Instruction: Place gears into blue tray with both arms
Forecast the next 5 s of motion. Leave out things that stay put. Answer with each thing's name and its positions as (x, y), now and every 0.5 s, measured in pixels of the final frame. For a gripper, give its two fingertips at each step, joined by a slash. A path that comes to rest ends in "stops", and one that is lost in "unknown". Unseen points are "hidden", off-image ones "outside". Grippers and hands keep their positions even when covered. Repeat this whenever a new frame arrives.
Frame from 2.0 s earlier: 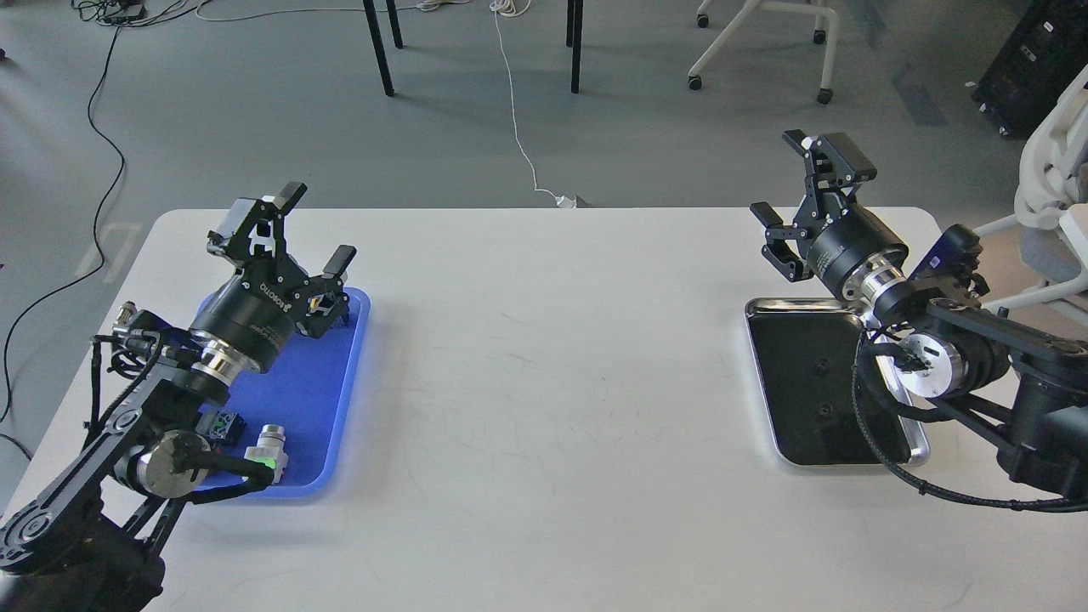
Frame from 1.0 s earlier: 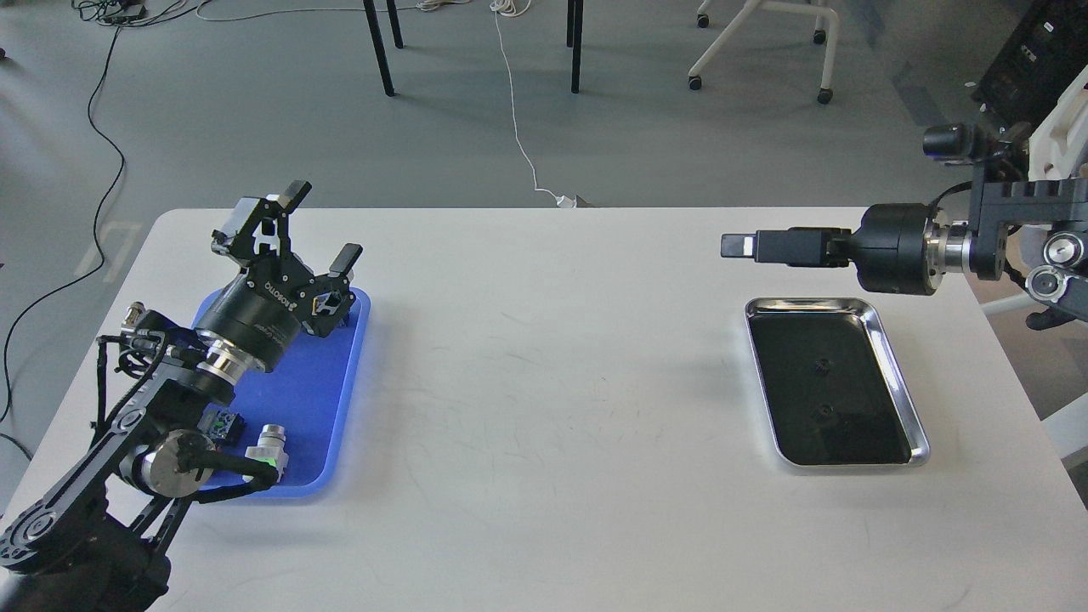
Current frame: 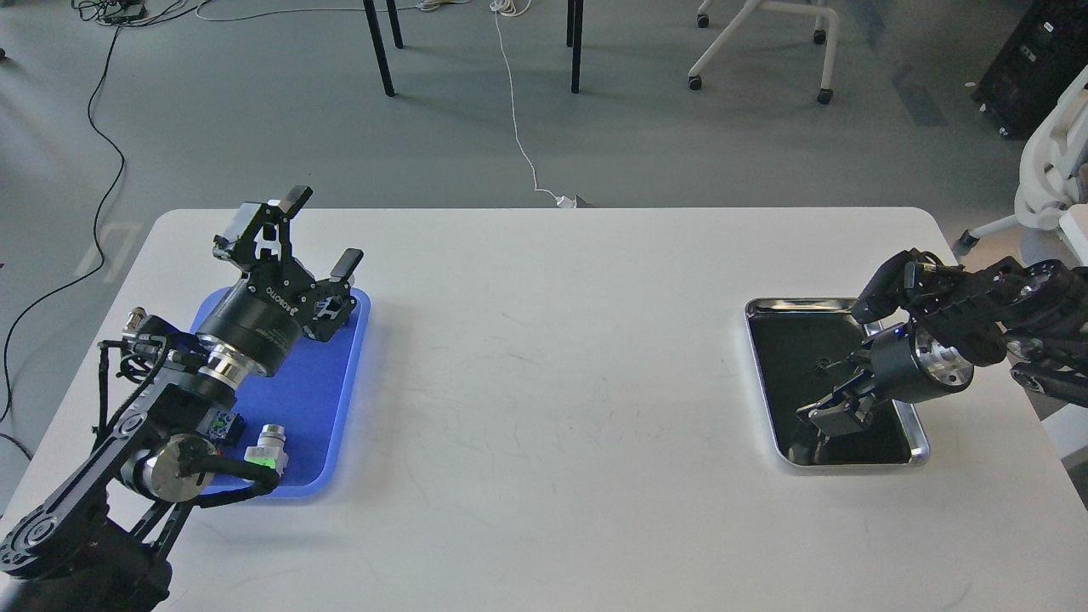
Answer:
small black gear: hidden (826, 410) (826, 410) (808, 396) (780, 382) (610, 368) (552, 412) (536, 423) stops
robot's left gripper: (303, 193)/(354, 249) (303, 192)/(353, 249) (300, 191)/(350, 248) (300, 192)/(350, 249) (298, 191)/(349, 248) (298, 190)/(349, 247) (295, 192)/(346, 249) (295, 193)/(346, 250) (295, 193)/(345, 250) (292, 192)/(343, 249) (226, 147)/(284, 204)
robot's right gripper: (805, 418)/(832, 379) (819, 428)/(845, 391) (819, 429)/(841, 399) (816, 422)/(823, 412) (783, 381)/(789, 372) (616, 368)/(622, 359) (553, 418)/(558, 409) (537, 427)/(542, 418) (535, 435)/(546, 414) (533, 436)/(558, 391) (583, 261)/(627, 257)

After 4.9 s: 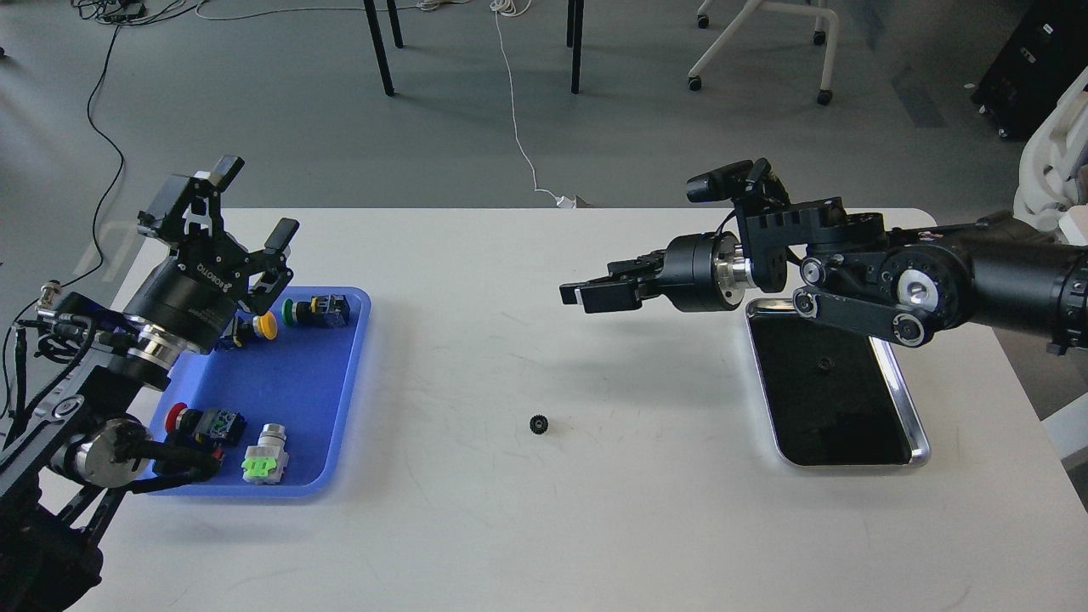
small black gear: (537, 425) (537, 425) (537, 425) hidden hidden (537, 425) (537, 425) (540, 399) (431, 323) (302, 349) (256, 378)
robot's left gripper: (233, 160)/(289, 218) (267, 132)/(317, 189) (564, 301)/(531, 289) (569, 421)/(540, 365) (570, 443)/(543, 391) (559, 445)/(537, 403) (549, 434)/(540, 417) (550, 427)/(546, 419) (433, 322)/(428, 314) (271, 345)/(264, 337) (261, 380)/(252, 370)
robot's right gripper: (566, 294)/(610, 274) (756, 144)/(742, 208) (880, 175)/(825, 234) (889, 183)/(832, 240) stops

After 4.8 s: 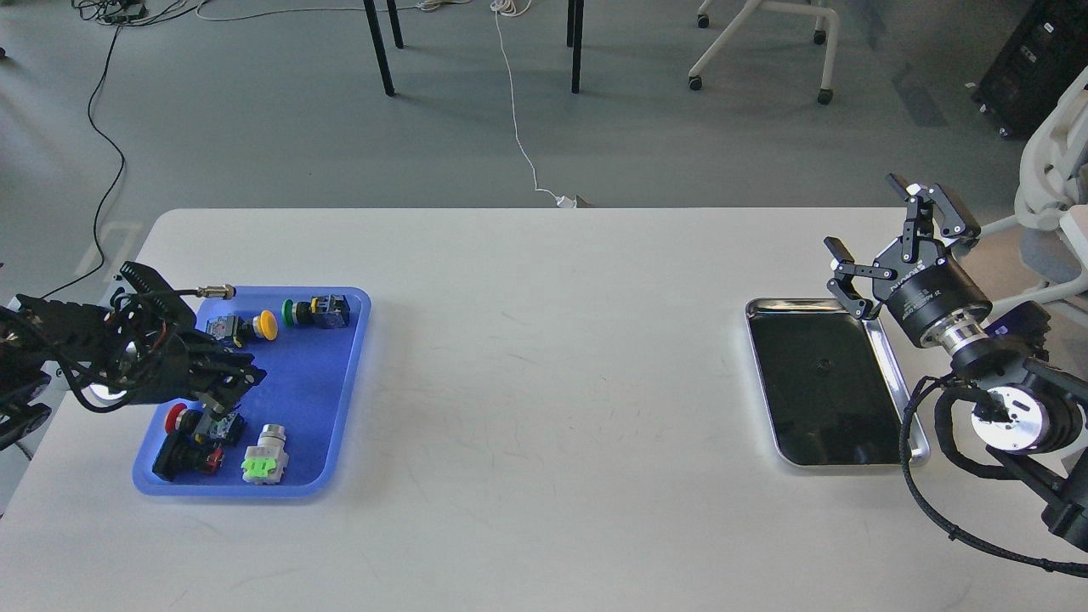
robot's left gripper: (260, 376)/(252, 367) (273, 390)/(249, 364) (297, 340)/(257, 298) (389, 156)/(378, 197) (298, 137)/(342, 193) (281, 132)/(329, 188) stops
robot's right gripper: (890, 178)/(832, 235) (890, 178)/(832, 235) (895, 176)/(837, 233) (905, 176)/(847, 234) (824, 233)/(837, 279) (819, 319)/(871, 303) (804, 353)/(848, 322) (802, 370)/(836, 344) (808, 377)/(838, 352) (811, 373)/(831, 357) (815, 380)/(831, 367)

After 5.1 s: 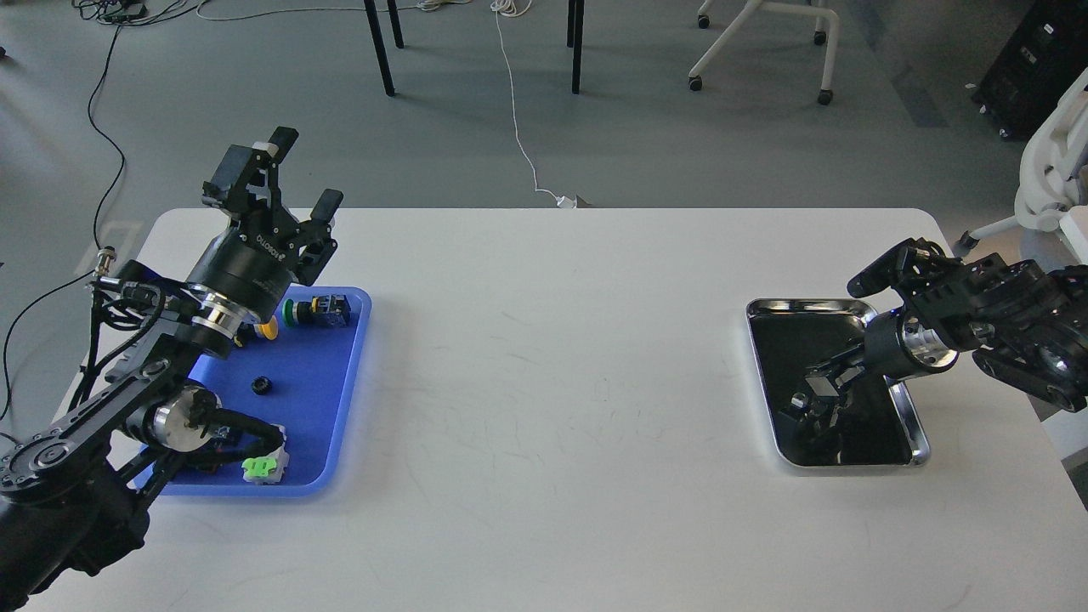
small black gear: (818, 367) (816, 365) (777, 326) (715, 328) (636, 359) (561, 388) stops
robot's left gripper: (286, 134)/(333, 191) (287, 132)/(334, 189) (291, 131)/(337, 188) (290, 130)/(336, 187) (288, 132)/(335, 189) (288, 134)/(335, 191) (288, 135)/(334, 192) (286, 134)/(332, 191) (305, 135)/(344, 192) (520, 262)/(494, 272) (571, 395)/(543, 337)
robot's right gripper: (816, 380)/(830, 368) (812, 375)/(824, 365) (792, 336)/(804, 326) (674, 329)/(685, 319) (558, 383)/(569, 372) (561, 395)/(572, 383) (559, 407)/(574, 392) (540, 400)/(580, 363) (575, 177)/(611, 210) (854, 105)/(804, 171) (933, 150)/(866, 205)

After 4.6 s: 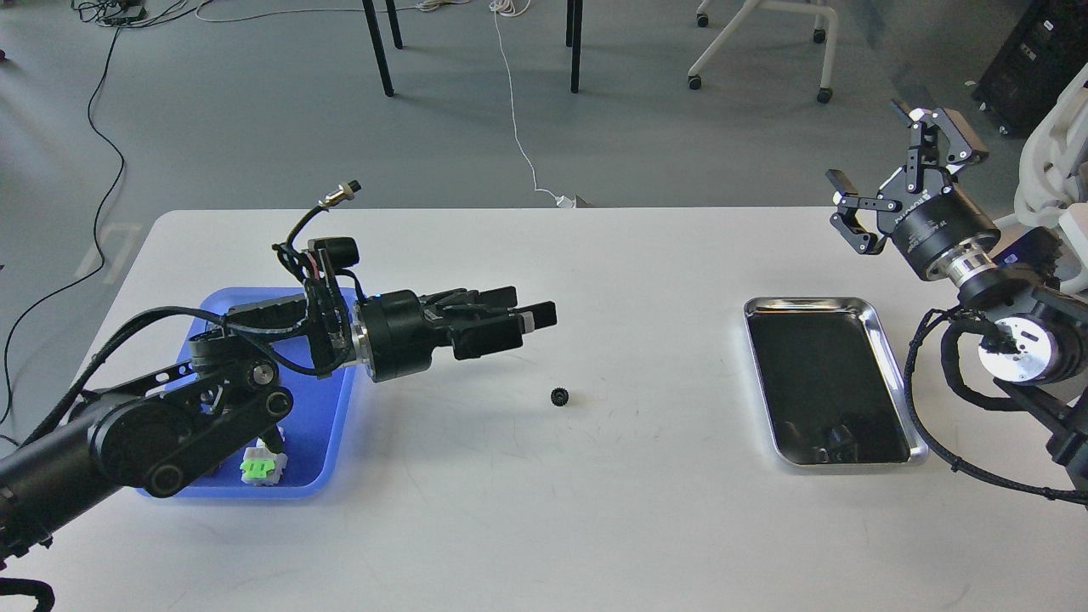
small black gear: (561, 396) (561, 396) (561, 396) (561, 396) (561, 396) (569, 366) (445, 335) (323, 387) (285, 378) (292, 387) (292, 393)
robot's left gripper: (555, 318)/(518, 301) (572, 396)/(544, 341) (574, 417)/(551, 374) (573, 416)/(557, 387) (564, 404)/(560, 397) (575, 371)/(571, 363) (443, 341)/(439, 332) (325, 391)/(320, 383) (288, 381)/(282, 373) (297, 389)/(289, 378) (305, 406)/(273, 365)
robot's right gripper: (902, 106)/(841, 169) (935, 157)/(868, 211) (940, 162)/(873, 216) stops

